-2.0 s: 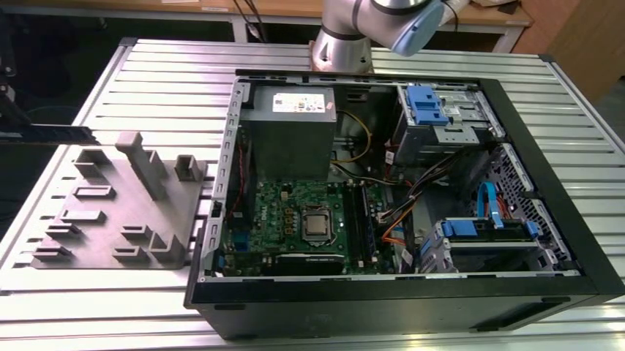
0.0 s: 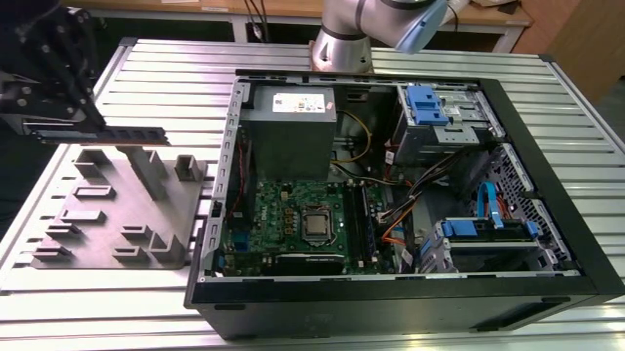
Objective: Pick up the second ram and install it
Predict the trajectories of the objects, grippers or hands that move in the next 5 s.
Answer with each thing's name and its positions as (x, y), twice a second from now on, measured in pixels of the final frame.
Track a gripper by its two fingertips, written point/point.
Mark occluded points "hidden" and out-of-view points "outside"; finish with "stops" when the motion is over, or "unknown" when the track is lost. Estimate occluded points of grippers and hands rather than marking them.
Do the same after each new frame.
RAM stick: (97, 136) (119, 136) (142, 136) (165, 136) (186, 136) (206, 136) (226, 136) (246, 136) (265, 136) (284, 136) (304, 137)
gripper: (97, 145)/(97, 145) (118, 144)/(118, 144) (141, 144)/(141, 144) (163, 144)/(163, 144) (185, 144)/(185, 144) (205, 144)/(205, 144) (225, 143)/(225, 143) (246, 143)/(246, 143) (266, 143)/(266, 143) (286, 143)/(286, 143) (306, 143)/(306, 143)

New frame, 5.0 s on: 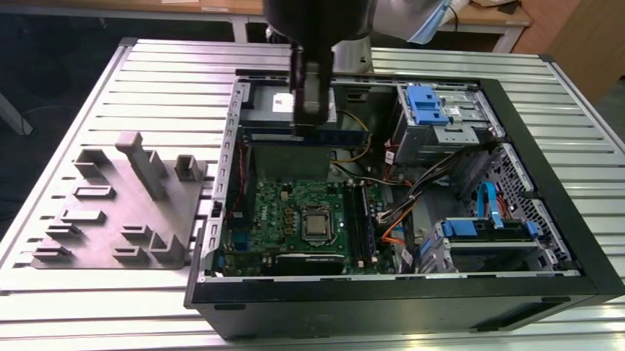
RAM stick: (304, 137) (328, 138) (341, 138) (344, 141) (346, 145) (345, 150) (346, 154) (348, 158) (349, 161) (349, 165) (350, 169)
gripper: (306, 143)/(306, 143) (325, 143)/(325, 143) (340, 144)/(340, 144) (346, 145)/(346, 145) (345, 149)/(345, 149) (344, 154)/(344, 154) (345, 159)/(345, 159) (347, 163)/(347, 163) (349, 167)/(349, 167) (350, 170)/(350, 170) (350, 174)/(350, 174)

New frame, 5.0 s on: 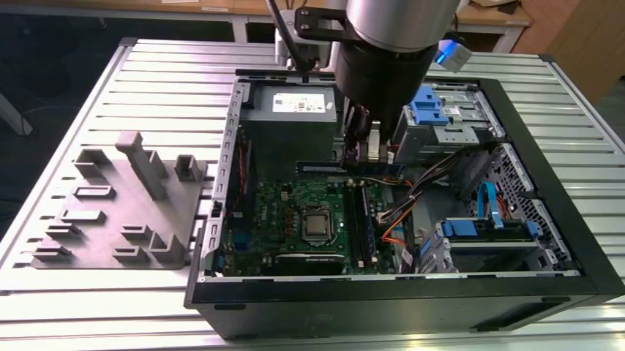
RAM stick: (350, 169) (350, 172) (351, 175) (351, 178) stops
gripper: (350, 174)/(350, 174) (350, 177)/(350, 177) (350, 180)/(350, 180) (350, 182)/(350, 182) stops

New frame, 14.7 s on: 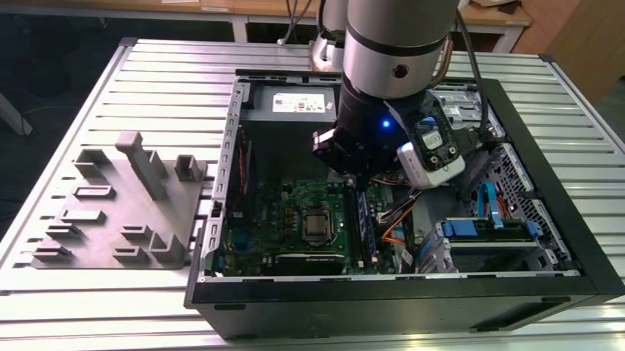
RAM stick: (361, 191) (361, 195) (360, 198) (360, 200) (360, 202) (360, 205) (358, 210) (357, 213) (358, 215) stops
gripper: (362, 193)/(362, 193) (361, 196)/(361, 196) (361, 198)/(361, 198) (361, 199)/(361, 199) (360, 200)/(360, 200) (359, 203)/(359, 203) (358, 206)/(358, 206) (358, 209)/(358, 209) (358, 211)/(358, 211) stops

